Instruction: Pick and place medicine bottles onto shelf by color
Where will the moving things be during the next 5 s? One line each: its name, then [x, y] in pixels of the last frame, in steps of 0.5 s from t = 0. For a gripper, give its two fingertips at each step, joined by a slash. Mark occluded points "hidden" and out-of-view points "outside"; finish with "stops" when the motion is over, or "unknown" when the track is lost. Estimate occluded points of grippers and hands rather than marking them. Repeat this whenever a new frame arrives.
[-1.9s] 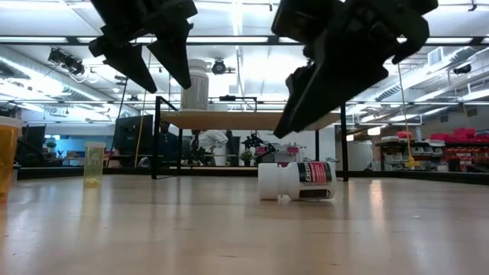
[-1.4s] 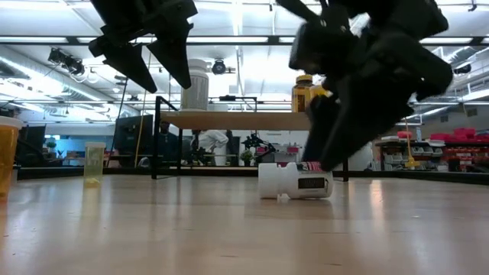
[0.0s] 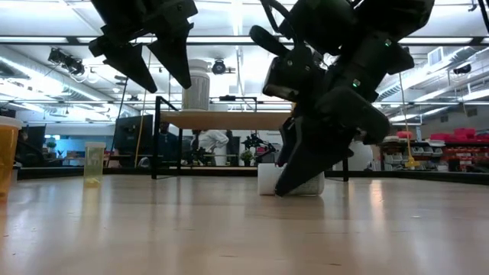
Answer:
small white medicine bottle: [291, 180] [276, 165] [255, 102] [262, 58] [303, 50] [301, 43] [307, 31] [313, 23] [310, 31] stops
robot's left gripper: [156, 92]/[189, 87] [156, 92]/[189, 87] [155, 91]/[186, 86] [154, 91]/[186, 86] [155, 91]/[186, 86] [167, 72]/[199, 70] [225, 33]/[259, 10] [232, 46]/[269, 32] [242, 39]/[280, 22] [247, 35]/[285, 16] [249, 32]/[287, 11]
robot's right gripper: [277, 192]/[270, 188] [262, 176]/[257, 175] [227, 106]/[234, 107] [241, 52]/[250, 57] [292, 50]/[300, 56] [287, 31]/[285, 42] [297, 16]/[289, 29] [304, 4]/[294, 19] [300, 17]/[292, 30] stops

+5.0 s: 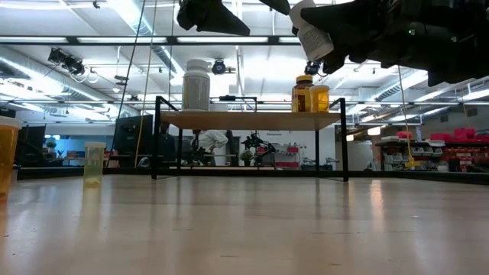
small white medicine bottle: [311, 30] [311, 31] [311, 34] [315, 27] [314, 21] [314, 23] [312, 35] [310, 47] [310, 43] [311, 34] [308, 33]
robot's left gripper: [249, 32]/[287, 11] [249, 33]/[287, 11] [250, 32]/[288, 10] [257, 26]/[292, 8] [245, 24]/[278, 14] [257, 40]/[290, 24] [254, 34]/[288, 20] [258, 28]/[293, 8] [256, 29]/[290, 12] [250, 33]/[285, 19] [258, 35]/[293, 17]
robot's right gripper: [301, 14]/[292, 28] [301, 16]/[291, 30] [300, 19]/[291, 32] [304, 11]/[293, 27] [303, 5]/[293, 21] [303, 4]/[293, 20] [302, 9]/[291, 25] [296, 38]/[287, 51] [295, 34]/[286, 47] [299, 19]/[288, 35] [294, 18]/[283, 33]

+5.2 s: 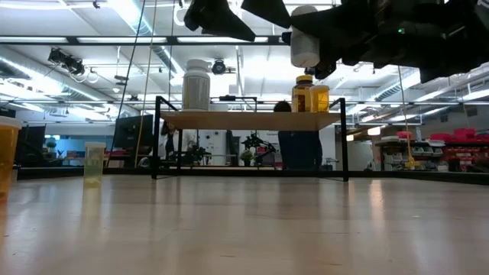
small white medicine bottle: [305, 37] [284, 49] [275, 69] [285, 86] [290, 99] stops
robot's left gripper: [254, 36]/[288, 21] outside outside outside outside outside outside outside outside outside outside
robot's right gripper: [288, 25]/[280, 39] [264, 42]/[267, 50] [259, 65]/[269, 71] [272, 84]/[282, 88] [275, 92]/[286, 96] [274, 87]/[284, 91] [268, 74]/[283, 78] [259, 48]/[274, 51] [259, 17]/[252, 41] [382, 61]/[336, 96] outside/[445, 90]

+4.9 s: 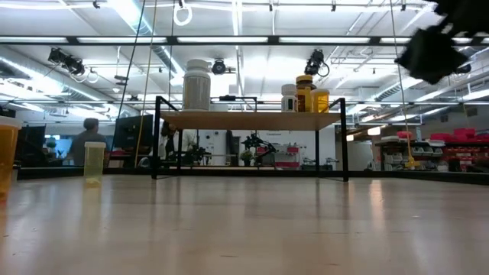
amber pill bottle: hidden hidden hidden hidden hidden hidden hidden hidden [439, 83] [321, 41] [274, 27]
robot's right gripper: [460, 30]/[414, 78] outside outside outside outside outside outside outside [451, 60]/[412, 74] [314, 26]/[308, 40] [270, 18]/[273, 29]

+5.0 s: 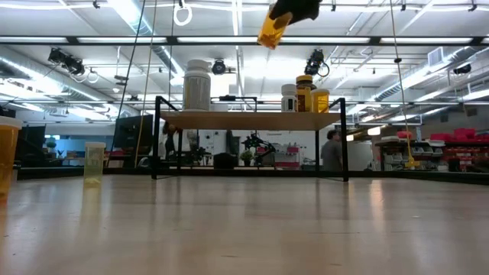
amber pill bottle: [274, 27] [258, 55] [264, 73] [276, 84] [278, 98] [275, 102] stops
robot's right gripper: [270, 18]/[273, 29] [249, 51]/[254, 58] [258, 69]/[265, 74] [268, 81]/[276, 84] [271, 94]/[279, 97] [268, 92]/[276, 97] [266, 101]/[274, 106] [267, 98]/[275, 102] [266, 95]/[277, 101] [267, 72]/[278, 80] [296, 58]/[305, 68]

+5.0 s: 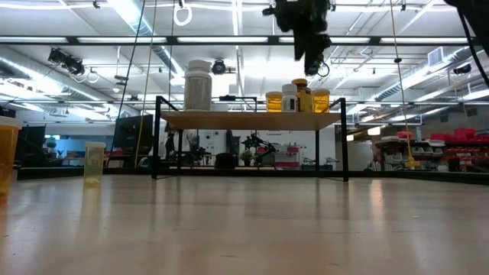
robot's right gripper: [296, 58]/[305, 68] [298, 30]/[305, 45] [368, 54]/[365, 66] outside outside outside outside outside outside outside outside

